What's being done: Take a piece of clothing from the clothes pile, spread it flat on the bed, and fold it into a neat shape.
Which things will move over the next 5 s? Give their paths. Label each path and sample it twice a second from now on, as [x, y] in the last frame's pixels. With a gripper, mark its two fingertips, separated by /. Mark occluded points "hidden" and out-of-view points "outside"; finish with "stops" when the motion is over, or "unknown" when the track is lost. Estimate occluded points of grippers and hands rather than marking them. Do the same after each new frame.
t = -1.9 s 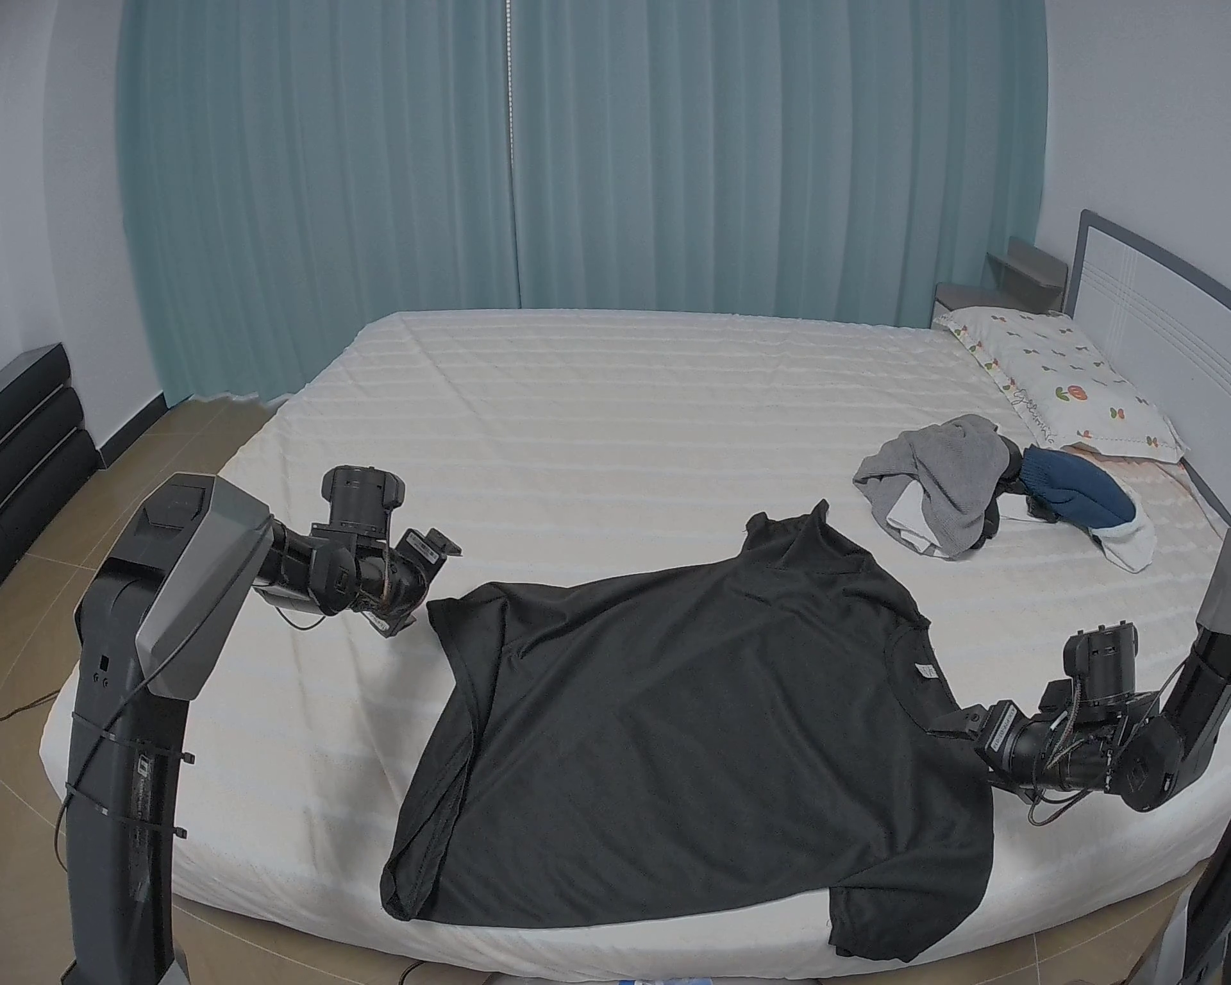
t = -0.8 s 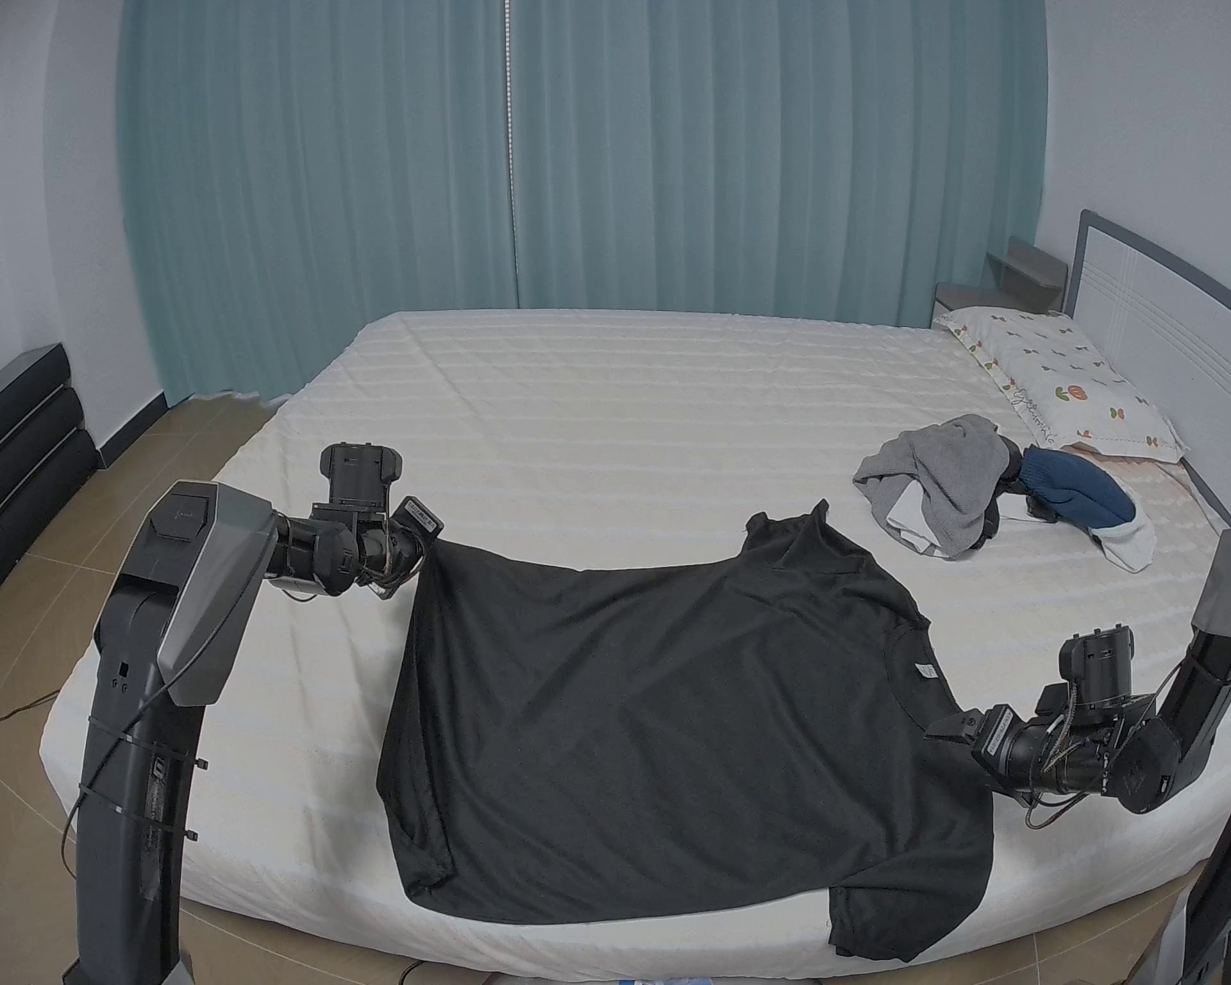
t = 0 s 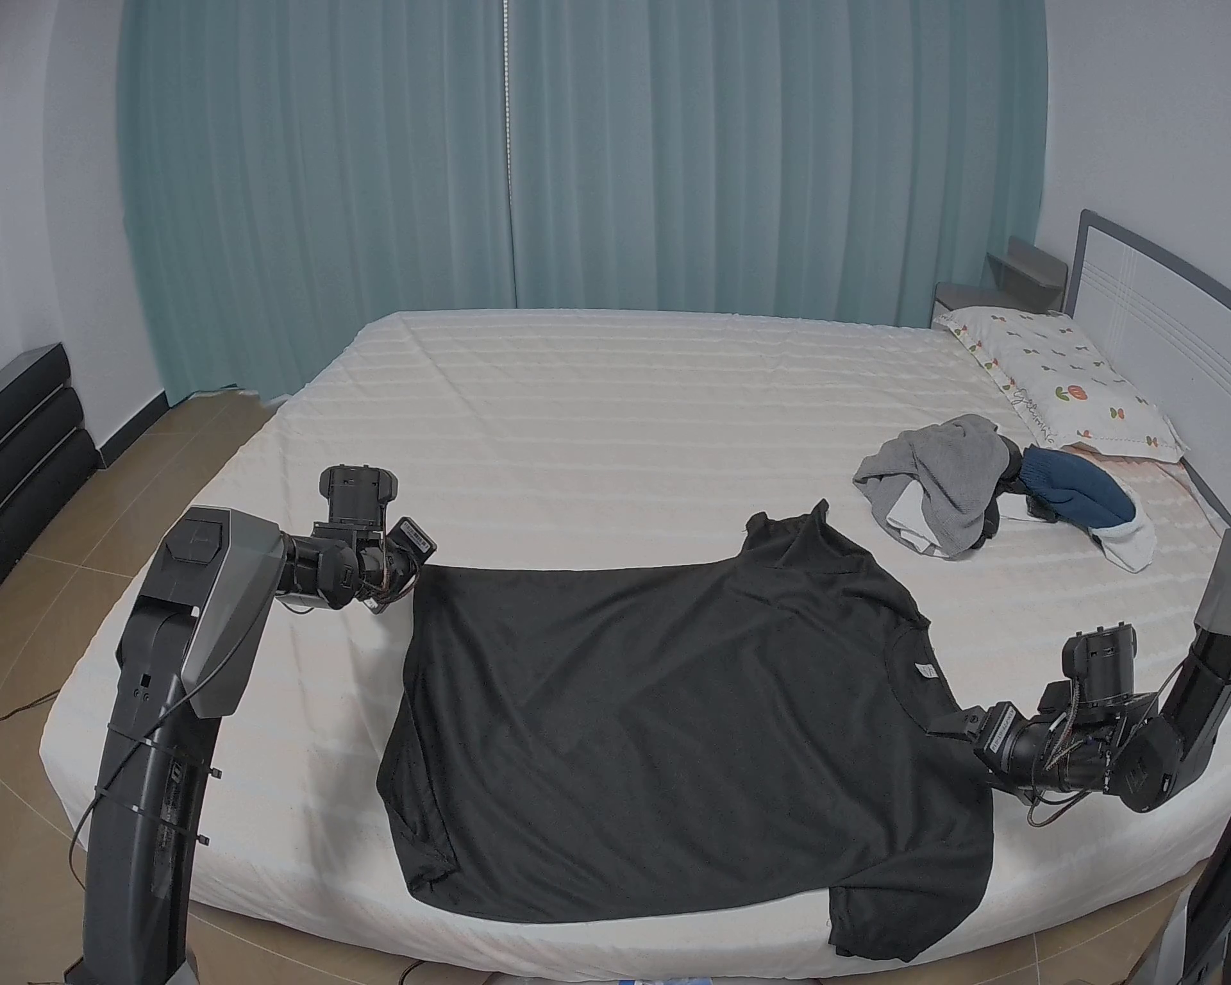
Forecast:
black T-shirt: [700, 731] [700, 731] [699, 702] [698, 682] stops
robot's left gripper: [398, 584]/[433, 542] [375, 611]/[418, 548] [357, 712]/[405, 645] [441, 750]/[497, 677] [479, 761]/[544, 697] [429, 794]/[501, 741] [350, 812]/[416, 756] [350, 814]/[409, 752] [356, 820]/[416, 762] [368, 822]/[435, 770] [401, 803]/[406, 799]
robot's right gripper: [935, 721]/[984, 769] [936, 720]/[984, 768] [940, 717]/[988, 766] [939, 722]/[988, 770] [937, 724]/[987, 771] [938, 723]/[987, 770] [938, 725]/[987, 772] [941, 734]/[991, 778] [944, 743]/[998, 782] [950, 746]/[1004, 783] [938, 822]/[1001, 832]

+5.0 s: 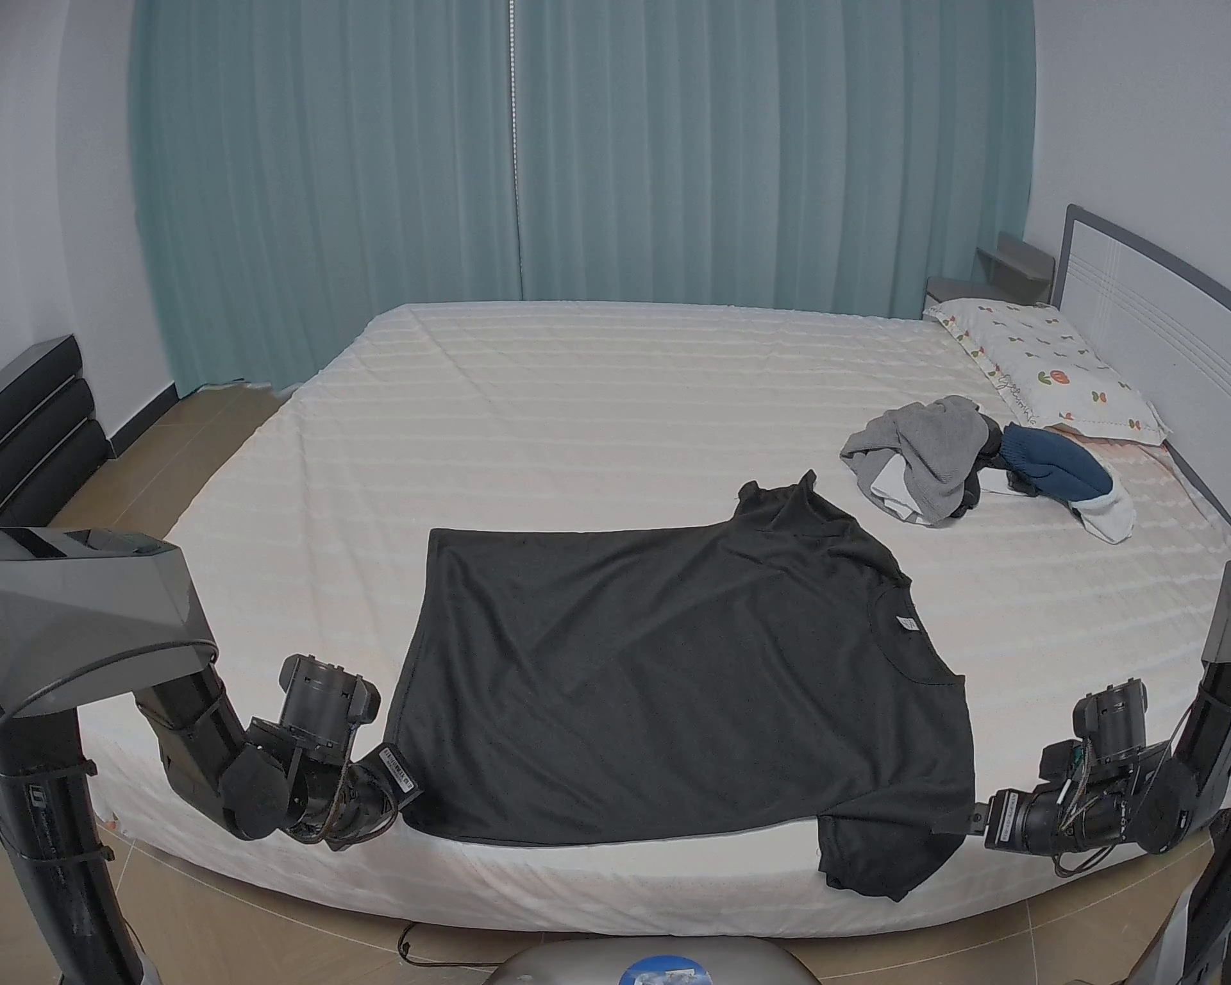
black T-shirt: [692, 681] [691, 682] [690, 684] [689, 685] [687, 692] [694, 696] [711, 696] [729, 696] [736, 714] [742, 731] [731, 734]
robot's left gripper: [401, 803]/[406, 799] [391, 807]/[396, 804] [389, 803]/[394, 800] [372, 809]/[376, 805] [360, 832]/[365, 829] [326, 838]/[398, 794] [322, 799]/[383, 740] [320, 794]/[380, 734] [322, 797]/[382, 738] stops
robot's right gripper: [938, 822]/[1001, 832] [919, 806]/[977, 809] [943, 826]/[947, 826] [964, 852]/[968, 852] [962, 863]/[966, 862] [942, 821]/[1009, 821] [955, 758]/[1017, 771] [956, 752]/[1017, 768] stops

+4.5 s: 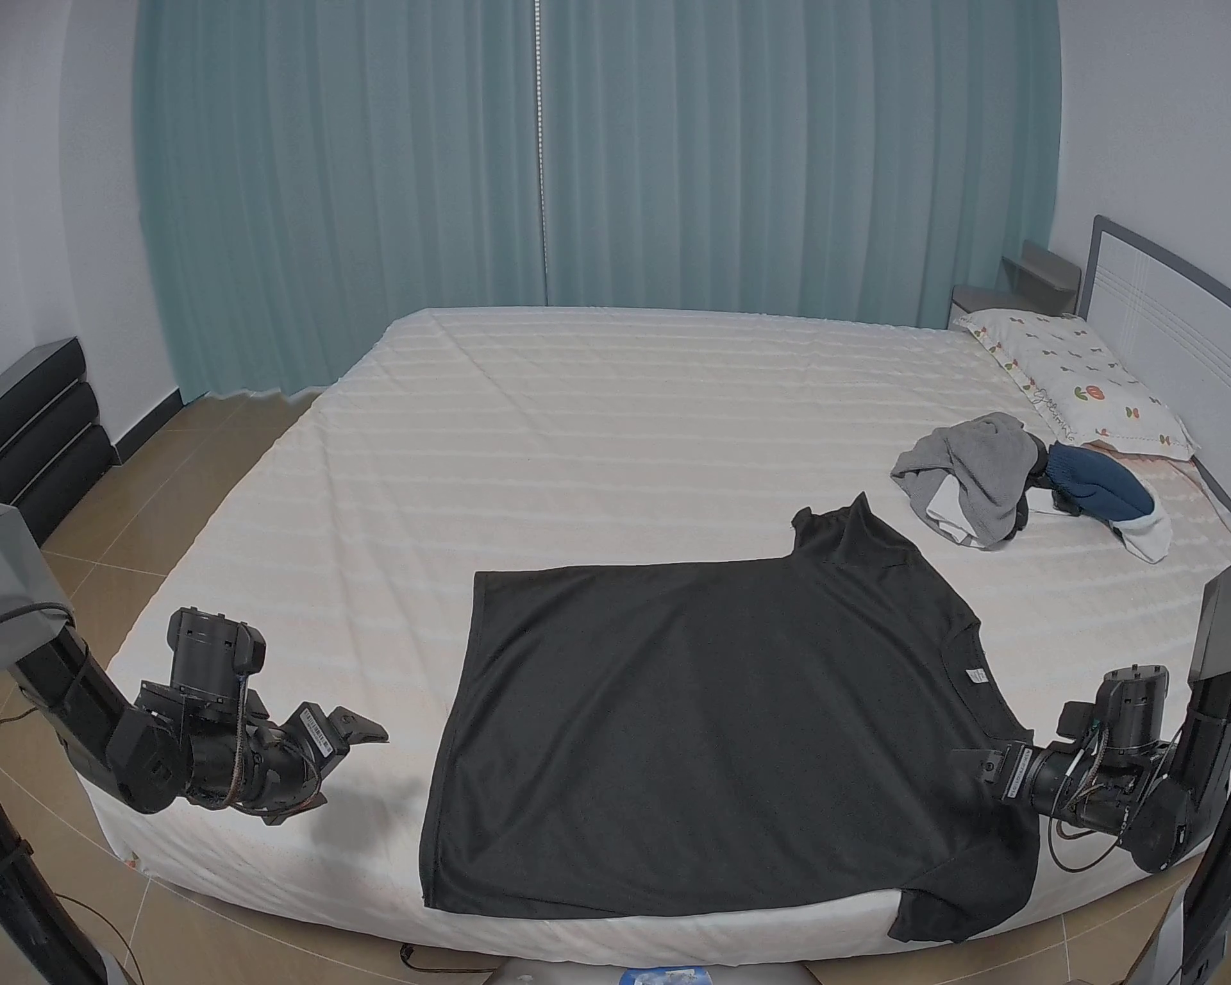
black T-shirt: [742, 731] [731, 734] [720, 737] stops
robot's left gripper: [324, 798]/[384, 738] [328, 800]/[388, 741] [334, 771]/[391, 705] [379, 632]/[431, 564] [431, 567]/[479, 506] [439, 606]/[489, 554] [461, 577]/[463, 575] [454, 570]/[456, 567] stops
robot's right gripper: [956, 747]/[1017, 763] [954, 747]/[1014, 763] [932, 685]/[988, 713] [908, 606]/[962, 640] [918, 596]/[970, 633] [934, 577]/[984, 618] [921, 543]/[970, 583] [894, 537]/[943, 573] [899, 540]/[945, 576] [914, 570]/[921, 575] [929, 546]/[931, 548]

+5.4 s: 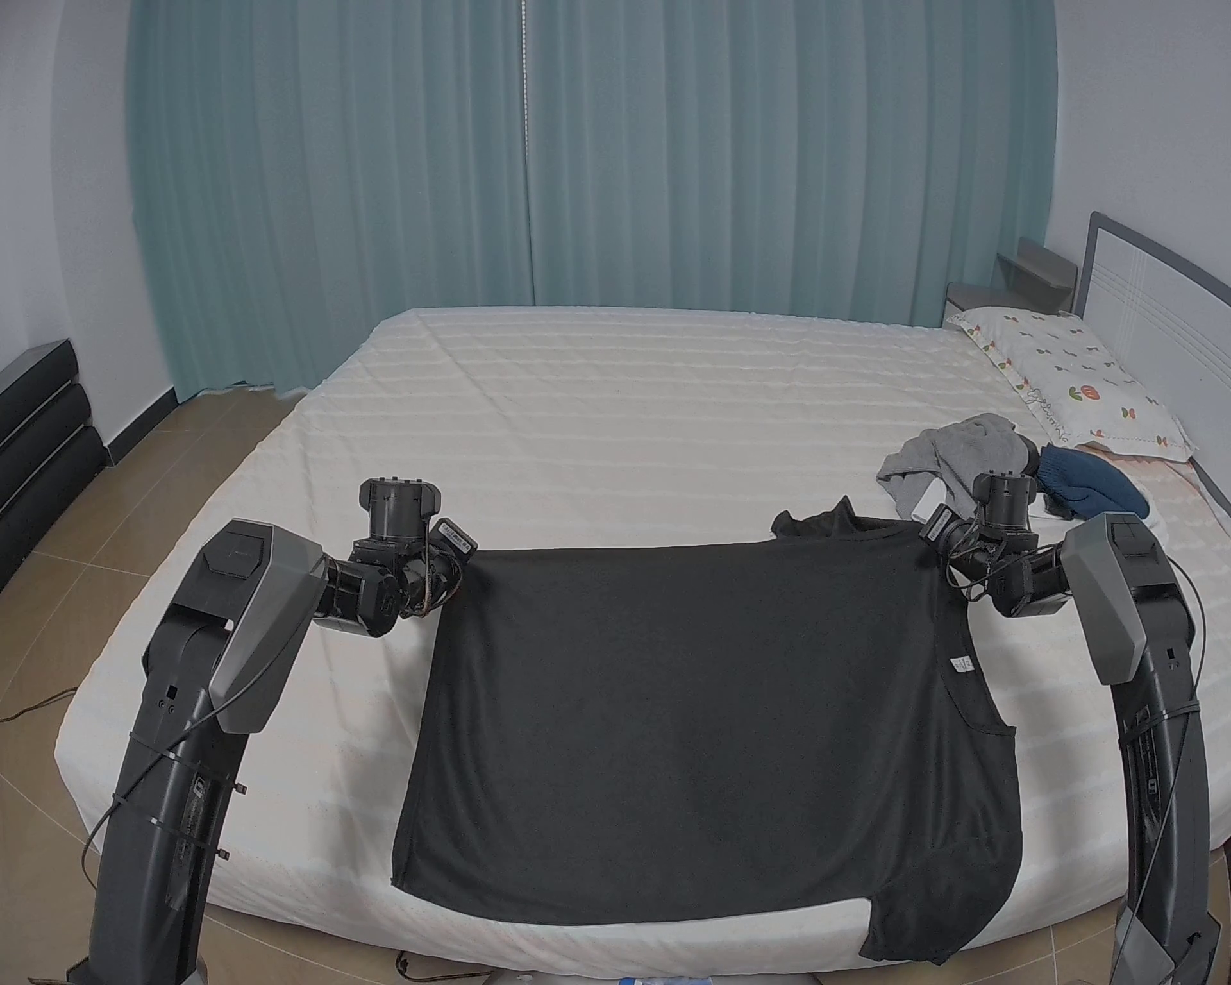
black T-shirt: [717, 725] [717, 724] [717, 724] [717, 725] [717, 725] [713, 717] [707, 706] [701, 695] [666, 696] [640, 699] [640, 700]
robot's left gripper: [454, 560]/[456, 557] [454, 558]/[456, 555] [441, 584]/[472, 542] [424, 598]/[463, 537] [390, 633]/[432, 560] [374, 787]/[422, 709] [393, 831]/[439, 750] [395, 831]/[438, 748] [356, 802]/[398, 721] [300, 838]/[344, 767] [301, 823]/[348, 761]
robot's right gripper: [938, 525]/[940, 527] [938, 523]/[940, 525] [917, 521]/[940, 542] [924, 547]/[970, 589] [962, 596]/[1011, 644] [981, 710]/[1027, 756] [984, 737]/[1027, 779] stops

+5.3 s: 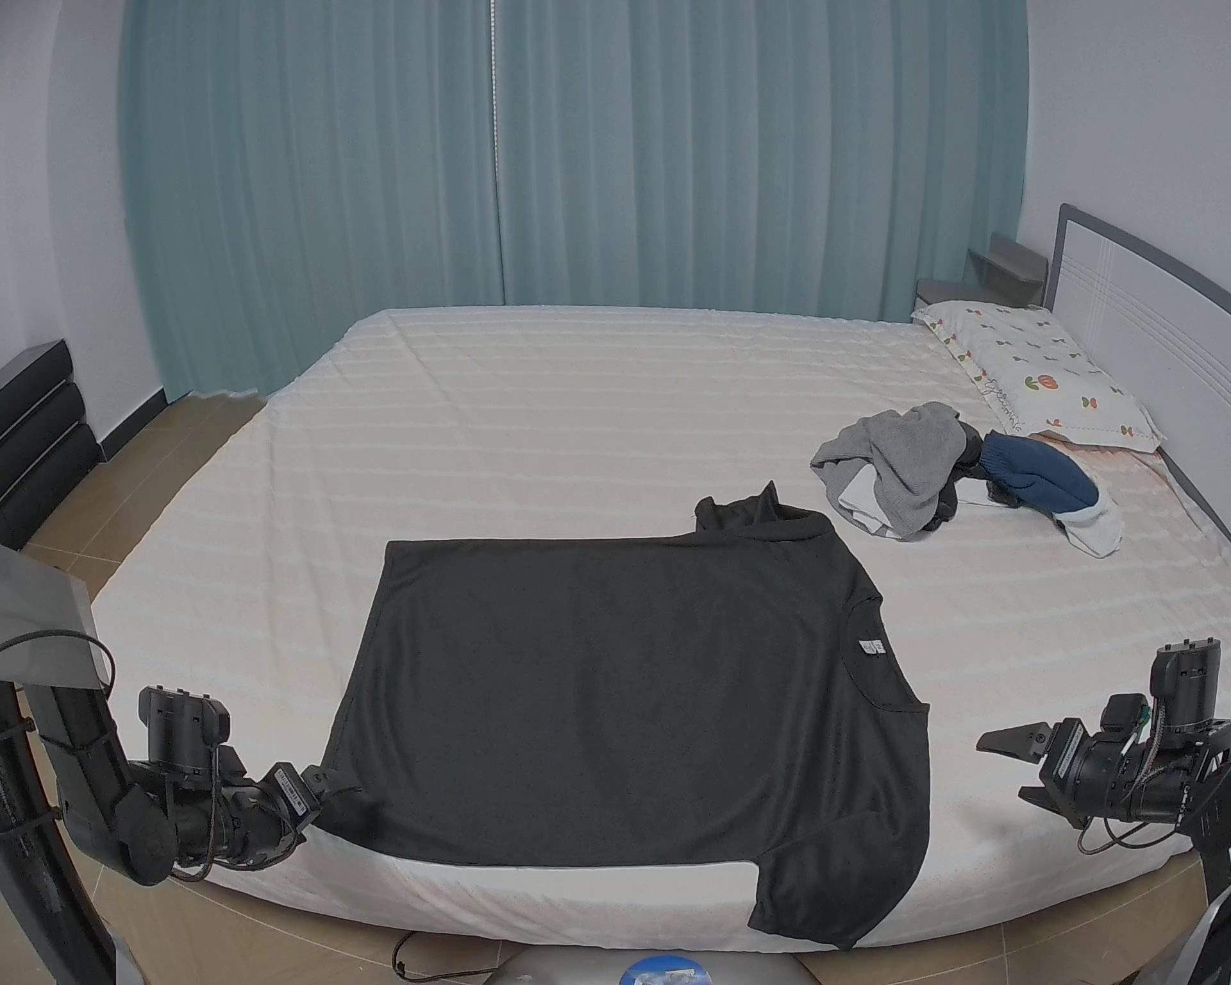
robot's left gripper: [306, 837]/[358, 787] [307, 821]/[362, 780] [312, 822]/[370, 785] [326, 823]/[331, 821] [318, 828]/[322, 825] stops
robot's right gripper: [985, 733]/[1024, 783] [984, 734]/[1024, 783] [984, 735]/[1024, 784] [983, 737]/[1023, 786] [966, 754]/[1010, 800] [900, 757]/[954, 797] [888, 756]/[922, 780] [905, 720]/[908, 722] [886, 683]/[925, 720] [895, 749]/[946, 776] [870, 782]/[923, 797]

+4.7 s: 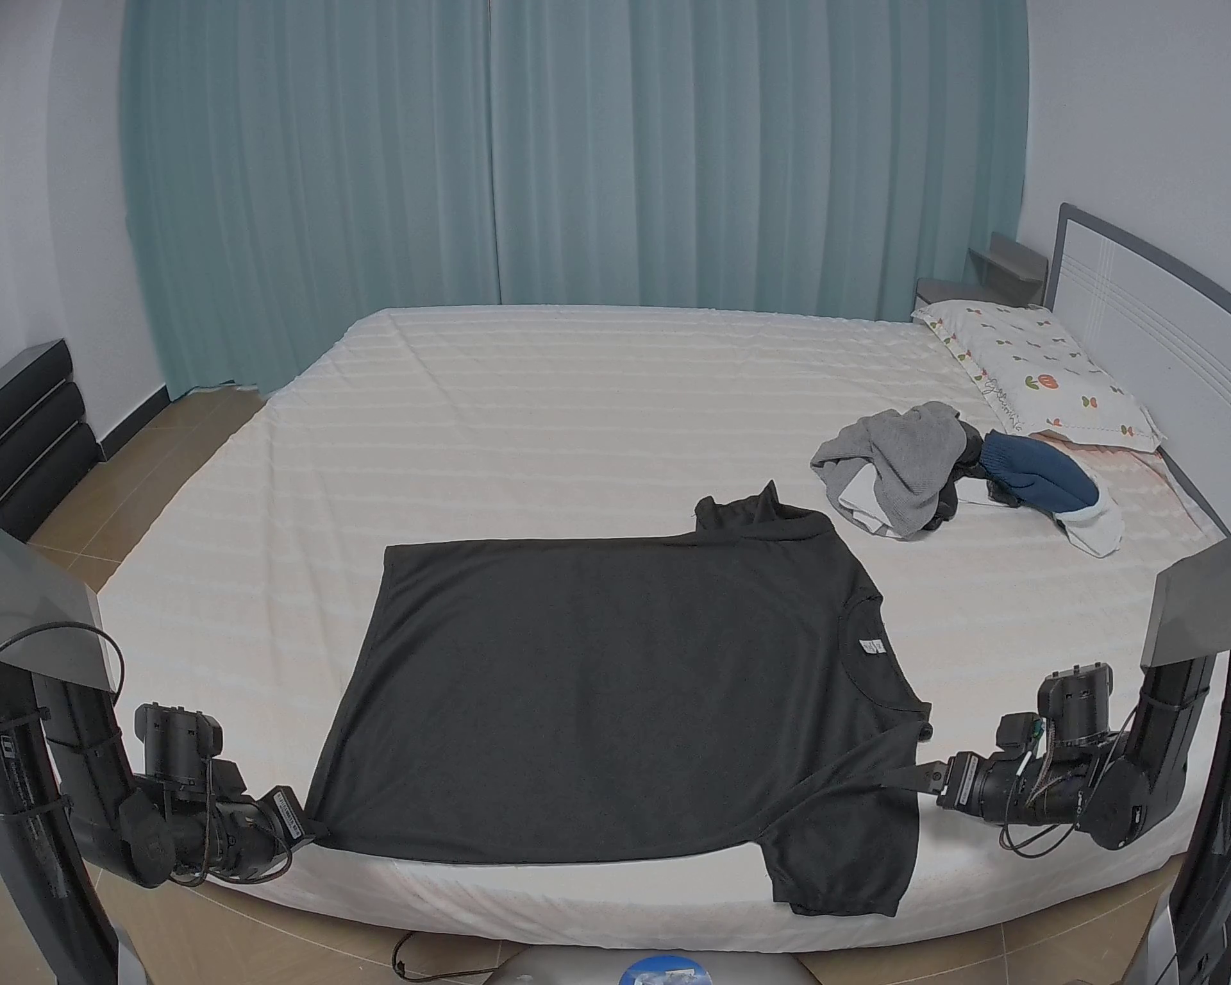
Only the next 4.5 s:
black T-shirt: [639, 696] [639, 696] [639, 696] [640, 698] [642, 701] [641, 720] [640, 742] [640, 764] [639, 779] [642, 739]
robot's left gripper: [322, 833]/[325, 831] [321, 834]/[325, 831] [321, 834]/[325, 831] [321, 834]/[325, 831] [313, 833]/[317, 831] [300, 865]/[304, 864] [289, 887]/[294, 886] [276, 911]/[281, 911] [265, 915]/[271, 915] [257, 814]/[262, 812]
robot's right gripper: [886, 774]/[939, 795] [865, 800]/[917, 813] [897, 826]/[906, 828] [922, 841]/[925, 842] [933, 876]/[936, 877] [947, 898]/[950, 899] [962, 918]/[965, 918] [975, 930]/[979, 930] [982, 924]/[986, 924] [992, 819]/[995, 820]

